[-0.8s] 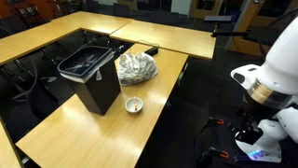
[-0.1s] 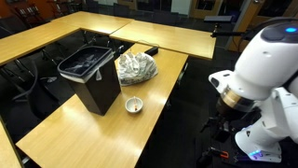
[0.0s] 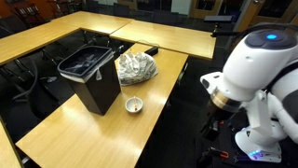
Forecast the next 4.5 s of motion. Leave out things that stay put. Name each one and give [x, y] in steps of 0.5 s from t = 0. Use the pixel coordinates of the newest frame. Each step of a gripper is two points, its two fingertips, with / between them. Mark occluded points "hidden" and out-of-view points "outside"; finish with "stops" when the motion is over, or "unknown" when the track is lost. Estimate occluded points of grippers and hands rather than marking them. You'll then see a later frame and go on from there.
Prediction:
gripper: [209, 117]/[206, 136] [163, 112]/[158, 128] [143, 113]/[137, 127] [137, 107]/[132, 119] [137, 105]/[135, 117] [136, 109]/[135, 116] [134, 110]/[133, 111] [130, 119]/[129, 120] [130, 132]/[130, 133] [134, 129]/[133, 135]

